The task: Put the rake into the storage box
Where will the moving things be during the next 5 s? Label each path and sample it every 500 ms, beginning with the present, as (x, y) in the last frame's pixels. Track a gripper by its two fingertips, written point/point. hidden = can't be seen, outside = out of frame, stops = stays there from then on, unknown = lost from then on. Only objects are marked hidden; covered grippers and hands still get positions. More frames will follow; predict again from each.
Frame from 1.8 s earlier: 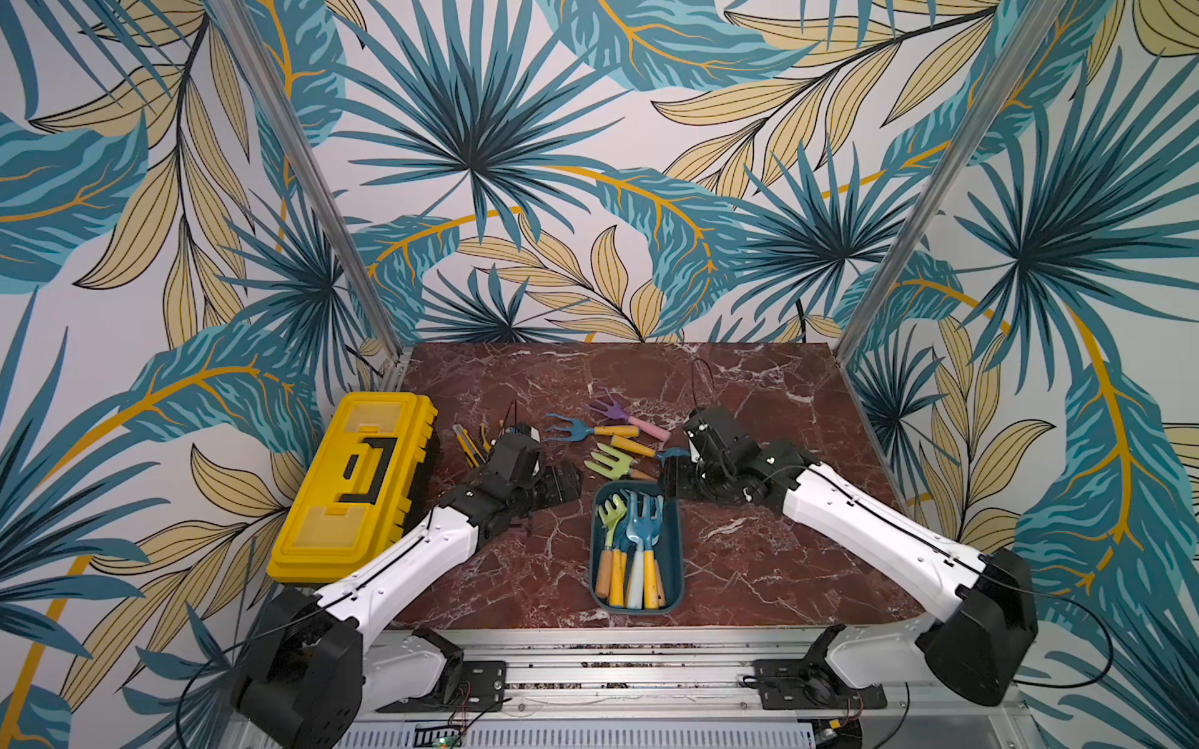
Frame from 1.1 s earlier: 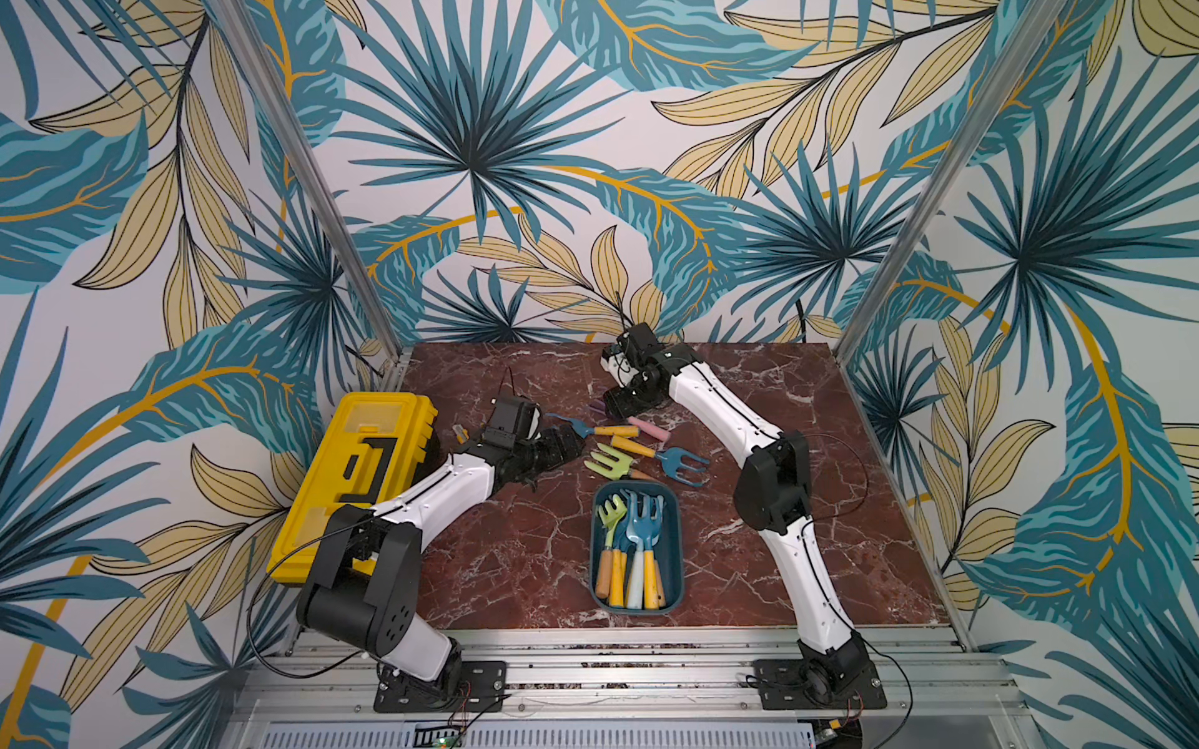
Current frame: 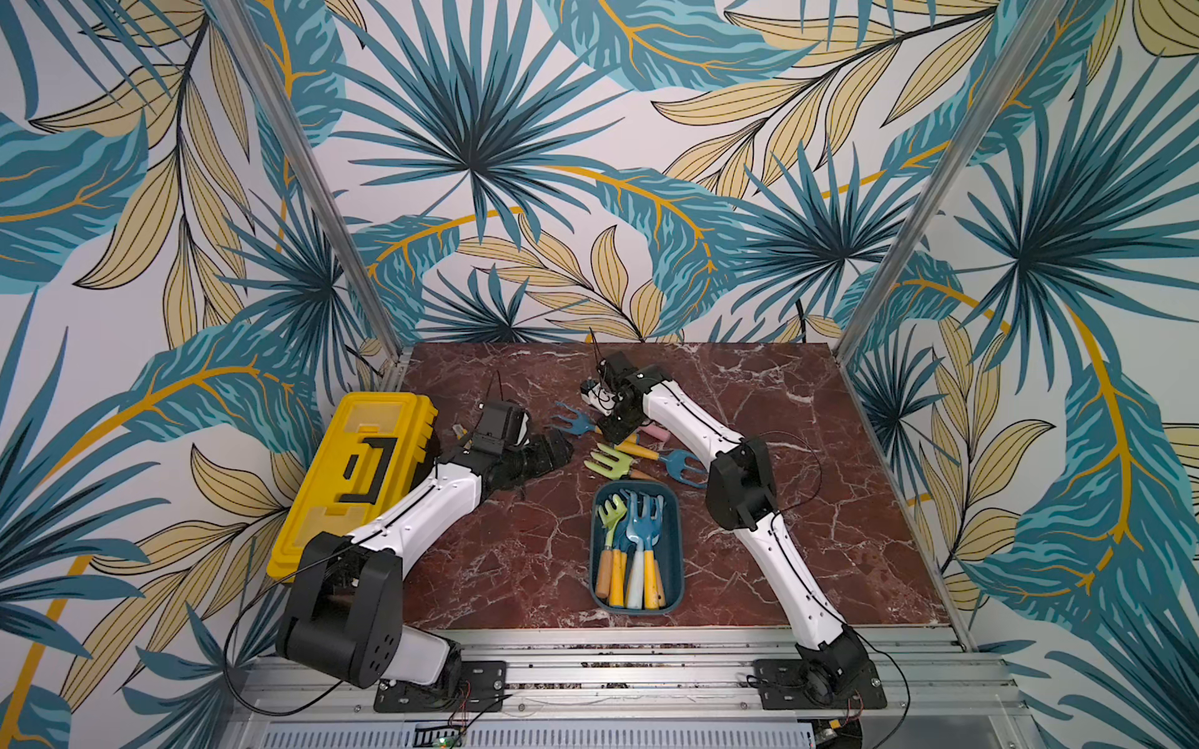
blue rake with yellow handle: (598, 425) (611, 410) (641, 429) (656, 499) (657, 540) stops
blue fork with yellow handle: (665, 461) (667, 468) (667, 468) (667, 468) (667, 468) (667, 468) (667, 468) (667, 459) (675, 438) (681, 428) (682, 429)
left gripper: (573, 455)/(564, 434) (570, 457)/(560, 436) (566, 468)/(558, 449) (568, 476)/(559, 455) (570, 480)/(561, 460) (576, 480)/(564, 462) (592, 466)/(575, 448) (608, 466)/(591, 446) (608, 455)/(590, 437) (599, 453)/(579, 436) (591, 461)/(570, 444)
right gripper: (611, 442)/(599, 423) (624, 429)/(613, 412) (656, 457)/(644, 436) (668, 537)/(661, 516) (663, 577)/(658, 555) (660, 555)/(657, 528) (682, 483)/(682, 455) (664, 468)/(655, 446) (663, 445)/(651, 425) (668, 434)/(656, 415) (670, 435)/(655, 412)

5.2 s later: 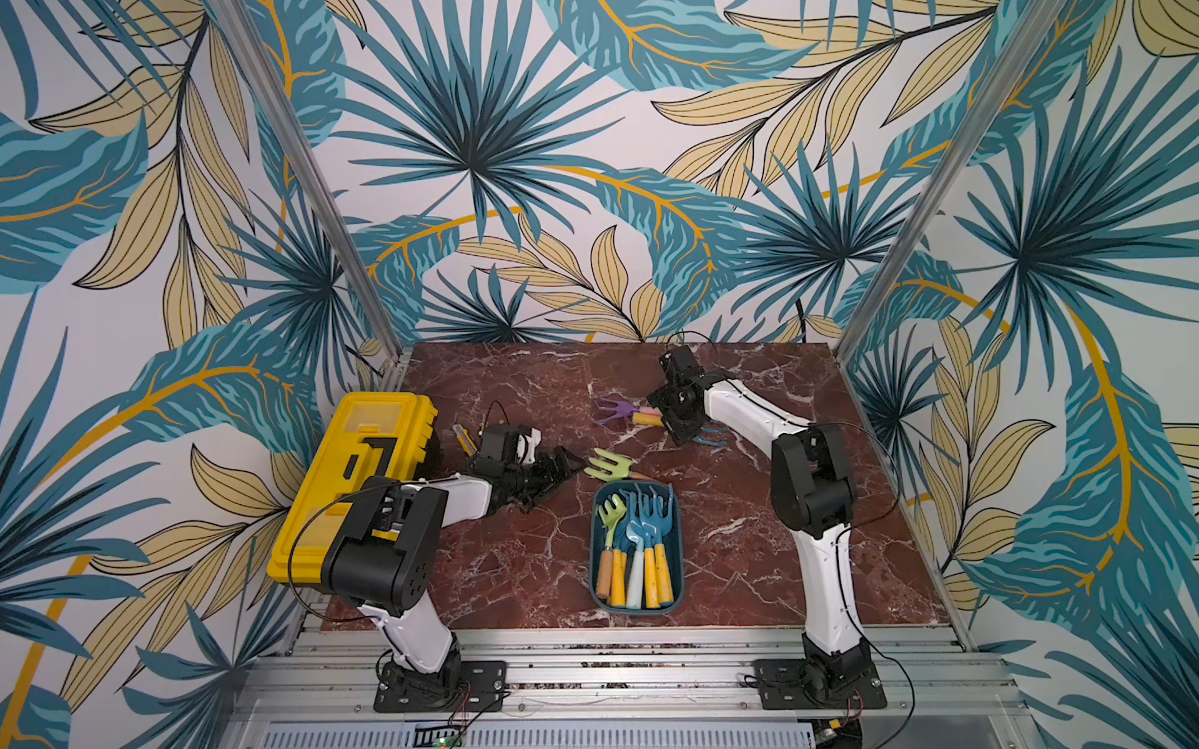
blue fork with yellow handle: (682, 429) (684, 431) (700, 443) (711, 448) (695, 470) (663, 512) (636, 546) stops
left gripper: (586, 464)/(566, 448) (581, 466)/(560, 449) (580, 466)/(558, 449) (577, 466)/(553, 449) (573, 467)/(549, 451) (569, 469)/(547, 453) (566, 470)/(545, 455) (570, 468)/(547, 453) (588, 473)/(565, 457) (618, 461)/(598, 443) (645, 439)/(627, 421)
right gripper: (671, 436)/(654, 408) (665, 444)/(654, 416) (685, 457)/(674, 436) (706, 465)/(691, 449) (695, 491)/(678, 477) (664, 534)/(646, 523) (638, 570)/(618, 561) (631, 573)/(609, 567) (635, 501)/(631, 478) (652, 451)/(658, 423) (659, 439)/(666, 413)

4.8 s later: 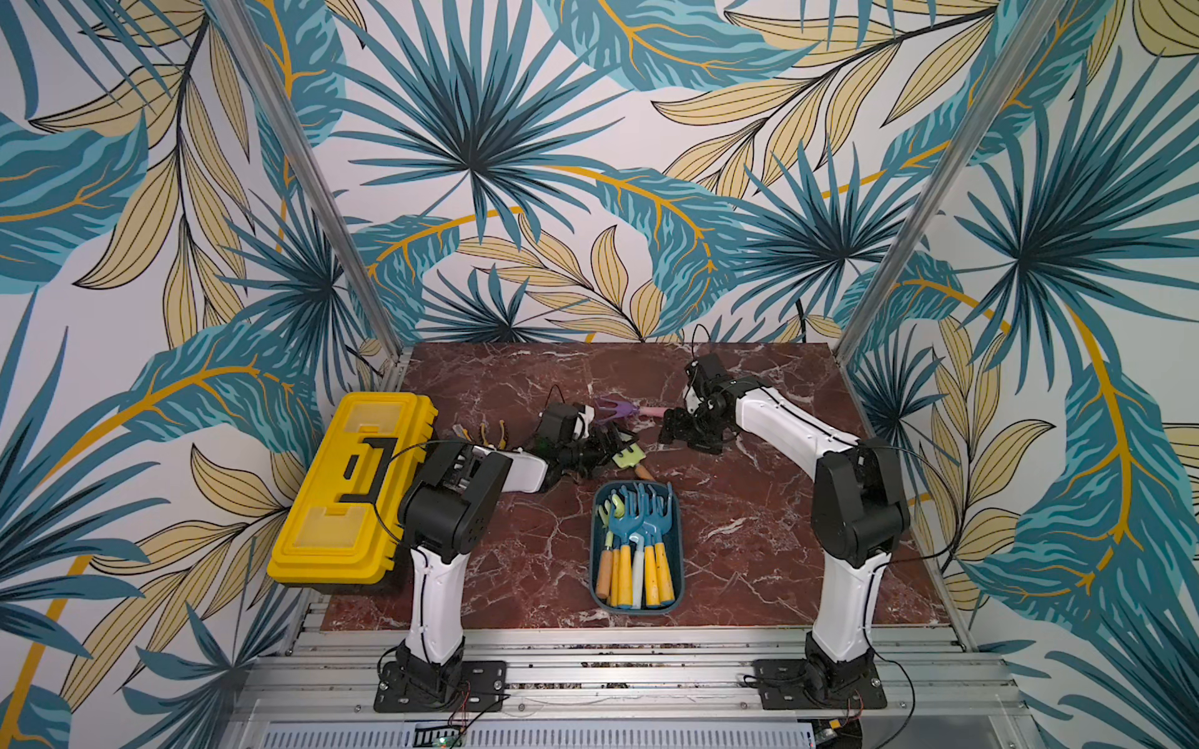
green fork with wooden handle: (635, 463) (646, 460) (642, 458) (648, 461) (673, 453) (693, 449) (676, 499) (654, 538) (654, 548) stops
left gripper: (637, 442)/(620, 423) (649, 436)/(630, 418) (612, 435)/(591, 418) (588, 440)/(564, 423) (579, 440)/(553, 425) (573, 444)/(547, 431) (560, 456)/(537, 446) (555, 467)/(532, 455) (556, 469)/(535, 456) (568, 453)/(547, 439) (581, 442)/(559, 425)
right gripper: (659, 440)/(667, 412) (656, 441)/(663, 417) (642, 459)/(646, 437) (646, 468)/(654, 453) (669, 468)/(680, 459) (691, 470)/(702, 463) (678, 529)/(682, 509) (648, 566)/(655, 547) (640, 560)/(644, 536) (632, 486)/(637, 460) (625, 395)/(635, 372)

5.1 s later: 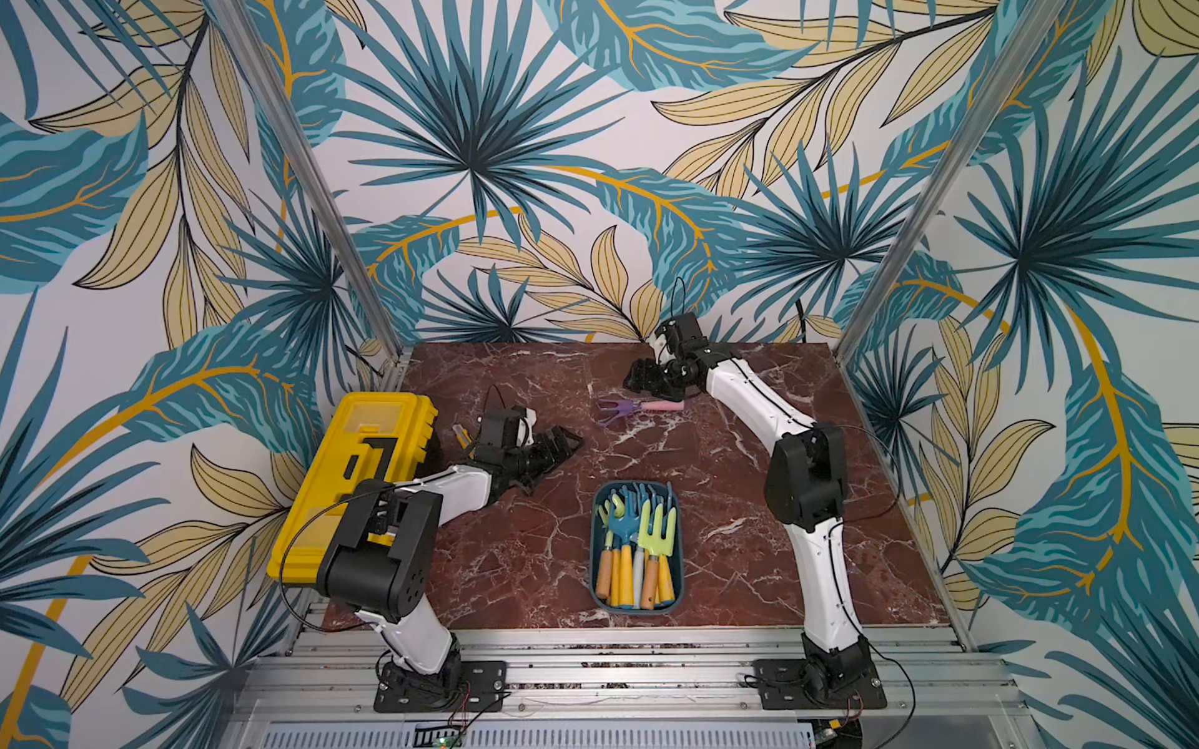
purple rake with pink handle: (641, 406) (641, 406) (643, 419) (641, 429) (656, 426) (678, 421) (685, 488) (669, 540) (662, 549) stops
left gripper: (583, 442)/(560, 425) (585, 444)/(560, 427) (583, 449)/(558, 434) (581, 453)/(556, 436) (578, 454)/(554, 439) (575, 455)/(553, 440) (573, 455)/(551, 442) (570, 468)/(549, 455) (566, 472)/(544, 460) (564, 470)/(541, 456) (560, 447)/(547, 419)
right gripper: (624, 386)/(635, 363) (633, 380)/(648, 361) (635, 408)/(648, 386) (639, 436)/(644, 419) (650, 440)/(662, 431) (674, 440)/(684, 427) (683, 509)/(689, 492) (669, 564)/(673, 545) (653, 564)/(655, 539) (651, 532)/(652, 502) (675, 450)/(680, 417)

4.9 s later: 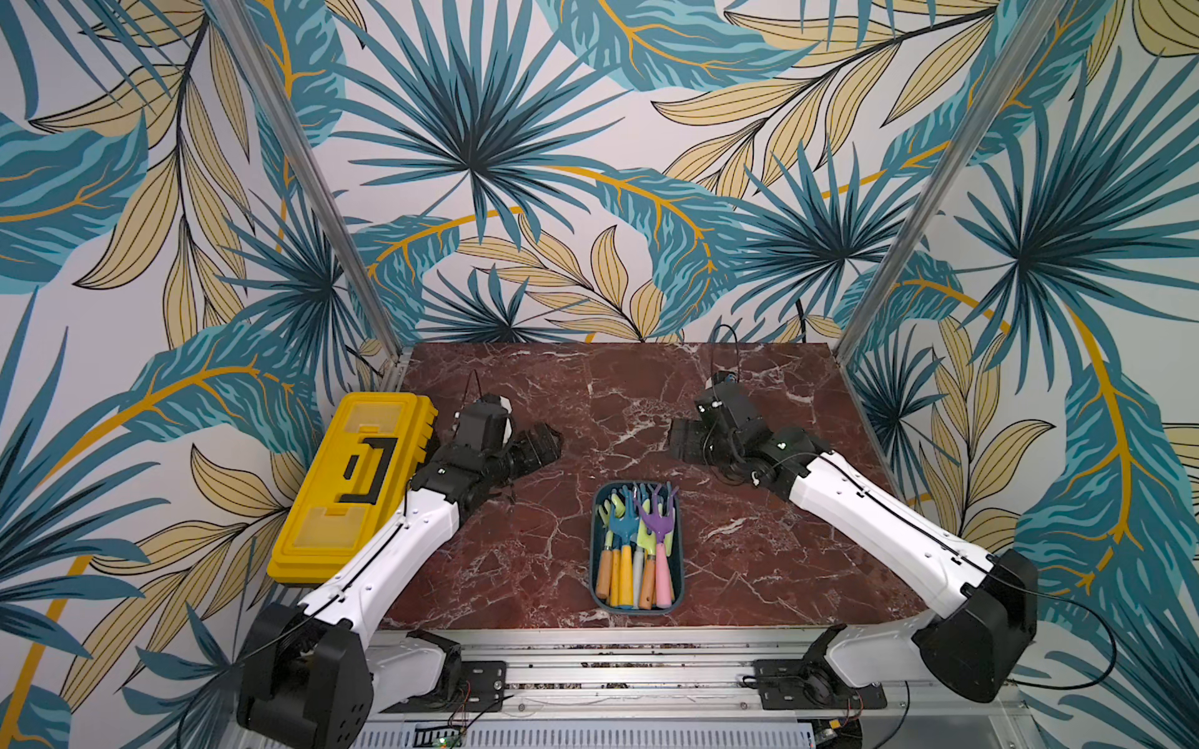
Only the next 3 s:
left gripper: (562, 449)/(549, 423) (551, 438)/(540, 404) (540, 453)/(534, 419) (513, 458)/(483, 445) (487, 479)/(431, 474) (493, 470)/(429, 464) (504, 461)/(440, 455)
right gripper: (667, 451)/(673, 419) (708, 444)/(712, 408) (729, 451)/(738, 418) (753, 465)/(797, 456) (757, 470)/(828, 479) (755, 463)/(826, 470) (753, 453)/(821, 459)

